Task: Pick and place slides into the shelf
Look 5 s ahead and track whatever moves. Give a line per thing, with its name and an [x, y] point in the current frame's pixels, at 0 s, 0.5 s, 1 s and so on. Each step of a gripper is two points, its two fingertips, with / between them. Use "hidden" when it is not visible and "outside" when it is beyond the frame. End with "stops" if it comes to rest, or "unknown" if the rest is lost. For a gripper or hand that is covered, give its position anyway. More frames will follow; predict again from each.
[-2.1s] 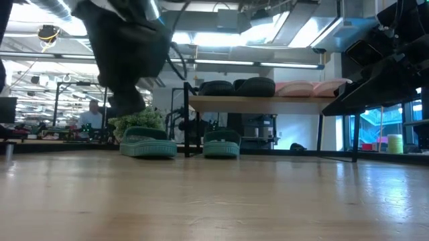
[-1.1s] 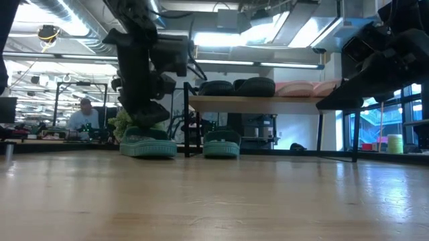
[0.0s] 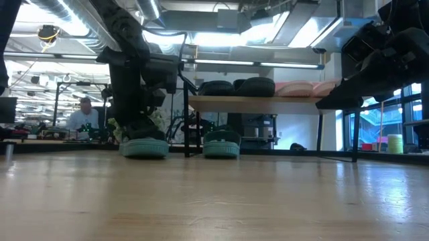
green slide sandal: [144, 143] [137, 137] [142, 79] [174, 62] [233, 103] [265, 132] [261, 136] [260, 136] [259, 138] [259, 147] [261, 148]
robot's left gripper: [129, 134]/[135, 142] [133, 137]/[133, 137] [128, 103]/[128, 103] [195, 80]/[195, 80] [252, 117]/[252, 117] [261, 131]/[261, 131] [253, 133]/[256, 134] [248, 132]/[251, 135] [251, 135]/[254, 137] [249, 134]/[257, 139] [253, 134]/[259, 141]
robot's right gripper: [330, 97]/[318, 106] [331, 97]/[318, 106] [353, 90]/[331, 106] [359, 92]/[336, 109] [358, 91]/[338, 112] stops

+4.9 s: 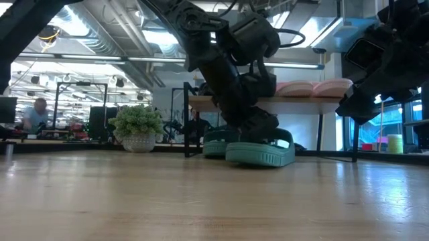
green slide sandal: [261, 148] [261, 148] [261, 148] [261, 148] [267, 148] [274, 147] stops
robot's left gripper: [253, 134]/[259, 141] [252, 134]/[261, 142] [258, 121]/[271, 134] [210, 139]/[198, 144] [228, 158]/[213, 160] [261, 147]/[258, 150] [252, 141]/[248, 142] [242, 63]/[233, 48] [198, 53]/[196, 40] [178, 80]/[182, 72] [176, 84]/[179, 77]
robot's right gripper: [359, 93]/[339, 113] [359, 93]/[339, 113] [359, 93]/[339, 113] [359, 94]/[339, 114] [360, 95]/[339, 114] [360, 95]/[339, 114] [361, 92]/[340, 112] [365, 69]/[336, 89] [325, 99]/[305, 108] [298, 144]/[289, 151] [287, 149]/[283, 154]

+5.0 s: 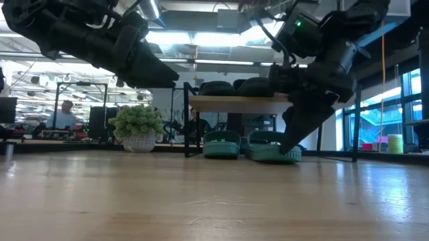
green slide sandal: [273, 147] [267, 147] [265, 147] stops
robot's left gripper: [176, 84]/[179, 77] [176, 84]/[179, 77] [175, 85]/[178, 78] [175, 86]/[178, 79] [176, 78]/[181, 69] [159, 53]/[164, 44] [136, 60]/[140, 51] [126, 67]/[130, 58] [123, 71]/[129, 63] [116, 71]/[121, 64] [111, 77]/[116, 69]
robot's right gripper: [287, 149]/[283, 154] [278, 150]/[276, 151] [269, 152]/[270, 152] [267, 160]/[267, 159] [271, 90]/[266, 99] [306, 44]/[296, 57] [327, 55]/[313, 68] [339, 67]/[324, 79] [350, 69]/[333, 80] [353, 54]/[337, 66] [353, 55]/[337, 66]

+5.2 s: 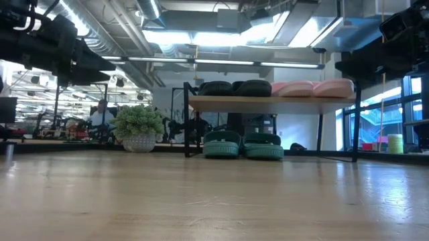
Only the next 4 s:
robot's left gripper: [111, 77]/[116, 69] [116, 64]/[117, 54] stops

